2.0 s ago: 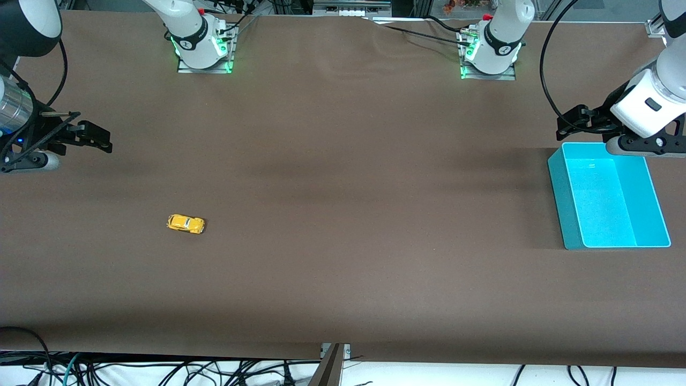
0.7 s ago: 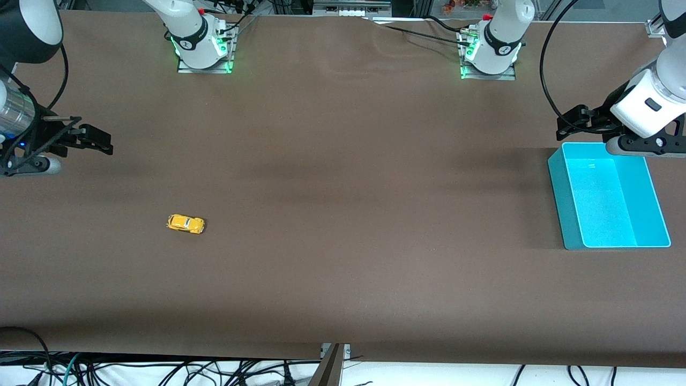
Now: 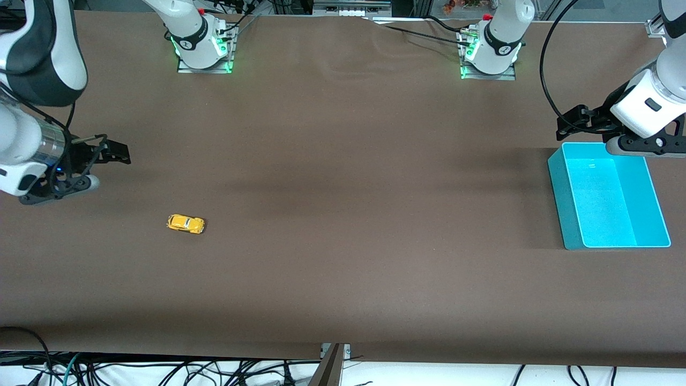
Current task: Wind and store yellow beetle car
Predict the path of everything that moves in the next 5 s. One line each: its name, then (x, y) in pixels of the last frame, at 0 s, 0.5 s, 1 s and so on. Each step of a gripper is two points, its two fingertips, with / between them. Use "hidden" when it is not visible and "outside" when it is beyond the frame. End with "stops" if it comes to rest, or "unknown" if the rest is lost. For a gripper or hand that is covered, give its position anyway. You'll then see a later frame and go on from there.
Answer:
yellow beetle toy car: (185, 224) (185, 224) (185, 224) (185, 224) (185, 224) (184, 224) (180, 225) (176, 225) (167, 225) (156, 224) (151, 225)
robot's right gripper: (89, 170)/(126, 160) (115, 202)/(143, 180) (145, 233)/(161, 205) (160, 239)/(172, 211) (172, 237)/(182, 210) (174, 236)/(183, 210) (179, 230)/(182, 218) (171, 230)/(174, 218) (154, 230)/(157, 218) (145, 229)/(147, 217) (139, 229)/(141, 217)

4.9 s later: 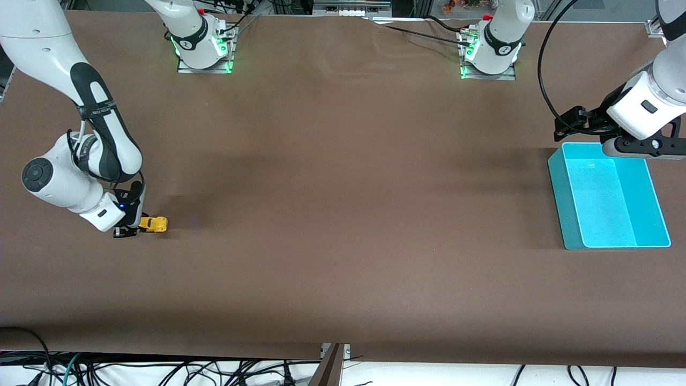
yellow beetle toy car: (149, 224) (155, 226) (215, 209) (316, 177) (374, 158) (407, 148) (433, 139) stops
robot's left gripper: (557, 137)/(599, 139) (559, 137)/(601, 139) (559, 137)/(601, 139) (559, 137)/(601, 139) (559, 137)/(601, 139) (554, 131)/(596, 133) (521, 102)/(556, 118) (466, 115)/(491, 136) (437, 118)/(455, 139) (429, 127)/(444, 148) (428, 130)/(440, 148)
robot's right gripper: (142, 229)/(144, 217) (138, 233)/(142, 217) (141, 256)/(148, 227) (143, 256)/(151, 226) (142, 249)/(156, 220) (127, 237)/(151, 215) (116, 225)/(148, 212) (88, 206)/(126, 191) (44, 192)/(89, 179) (37, 175)/(84, 166) (46, 156)/(91, 153)

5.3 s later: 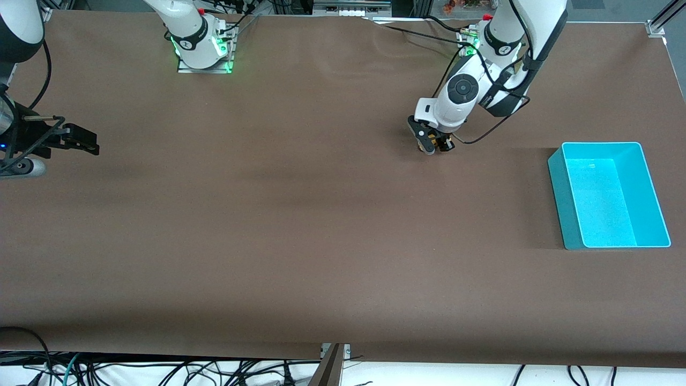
yellow beetle toy car: (433, 139) (487, 154) (541, 168) (579, 185) (591, 199) stops
robot's left gripper: (430, 135)/(437, 146) (446, 132)/(453, 143) (517, 150)/(524, 165) (595, 177)/(598, 192) (591, 194)/(593, 207) (594, 190)/(598, 213) (612, 179)/(617, 210) (607, 149)/(616, 184) (569, 128)/(591, 161) (543, 122)/(573, 149) (535, 131)/(576, 144)

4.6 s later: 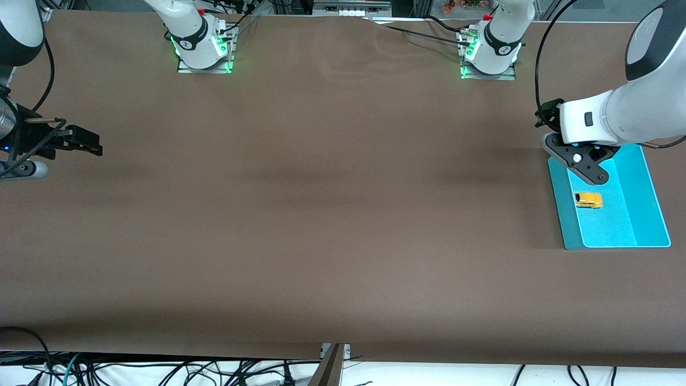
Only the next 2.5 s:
robot's left gripper: (541, 124)/(573, 149) (539, 137)/(582, 146) (558, 134)/(600, 136) stops

